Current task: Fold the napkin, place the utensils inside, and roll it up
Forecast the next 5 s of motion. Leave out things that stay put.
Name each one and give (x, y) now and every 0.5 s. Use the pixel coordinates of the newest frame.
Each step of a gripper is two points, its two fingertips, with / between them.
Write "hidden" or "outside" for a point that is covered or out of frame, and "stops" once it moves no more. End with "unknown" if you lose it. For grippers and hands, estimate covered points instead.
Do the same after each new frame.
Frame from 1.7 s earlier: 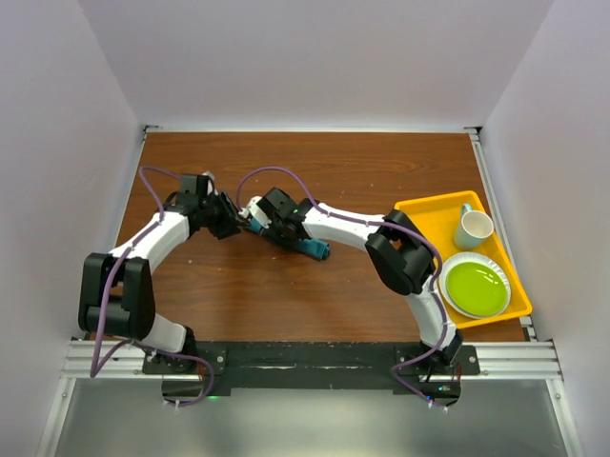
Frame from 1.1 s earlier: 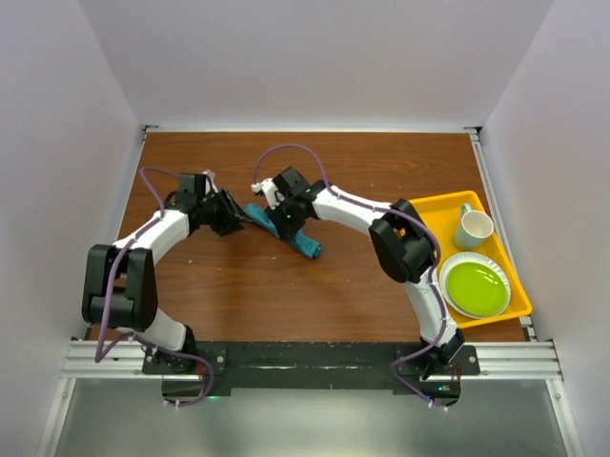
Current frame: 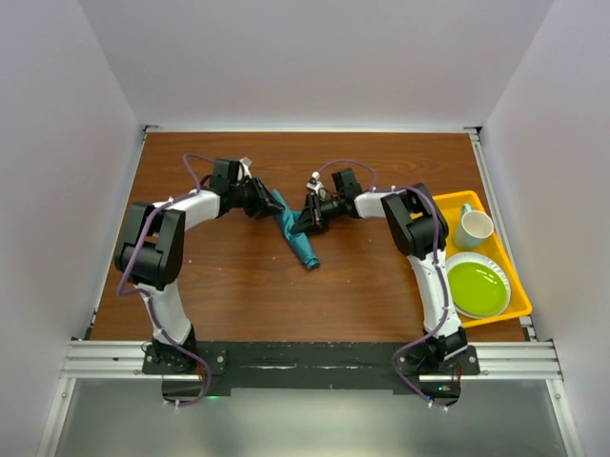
rolled teal napkin: (295, 229) (302, 226) (308, 223) (310, 221) (309, 221) (310, 222) (311, 222) (310, 221) (308, 223) stops
robot's left gripper: (280, 211)/(284, 208) (288, 206)/(290, 204) (287, 206)/(289, 204) (288, 205)/(290, 203) (282, 197)/(289, 191) (262, 193)/(270, 186) (259, 210)/(267, 203) (255, 209)/(263, 201) (262, 207)/(268, 201) (287, 206)/(289, 203) (291, 215)/(291, 215)
robot's right gripper: (292, 233)/(294, 235) (295, 228)/(298, 233) (302, 225)/(314, 228) (325, 242)/(339, 240) (327, 233)/(345, 227) (296, 228)/(313, 209) (304, 223)/(313, 212) (306, 220)/(311, 214) (294, 224)/(297, 222) (301, 226)/(302, 227) (306, 224)/(308, 225)

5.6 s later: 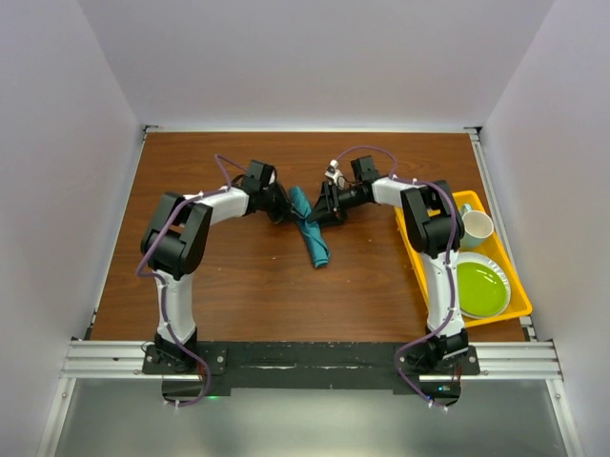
rolled teal napkin: (309, 227) (312, 226) (313, 227) (316, 224) (319, 222) (319, 227) stops
robot's left gripper: (302, 217)/(302, 217) (301, 210)/(302, 209) (298, 196)/(299, 195) (302, 191)/(303, 190) (304, 185)/(305, 184) (306, 186)/(307, 185) (303, 185)/(305, 183) (286, 184)/(290, 181) (275, 207)/(280, 204) stops
robot's right gripper: (308, 221)/(315, 226) (313, 224)/(330, 223) (309, 232)/(328, 227) (318, 229)/(332, 226) (317, 223)/(335, 219) (321, 230)/(327, 229) (317, 227)/(334, 225) (309, 219)/(332, 214) (308, 226)/(332, 219) (307, 229)/(329, 223) (312, 225)/(326, 221)

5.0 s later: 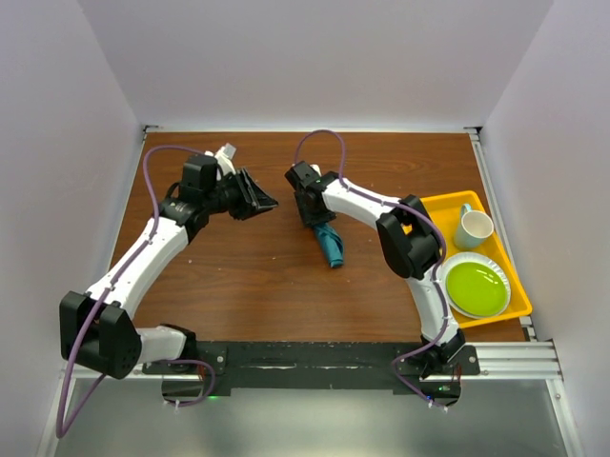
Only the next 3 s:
rolled teal napkin: (322, 229) (353, 193) (393, 179) (403, 179) (411, 181) (413, 181) (416, 176)
robot's right gripper: (313, 224)/(326, 221) (349, 186)/(357, 186) (393, 172)/(401, 176) (409, 169)/(422, 177) (407, 171)/(425, 180) (399, 161)/(419, 169) (352, 171)/(378, 172)

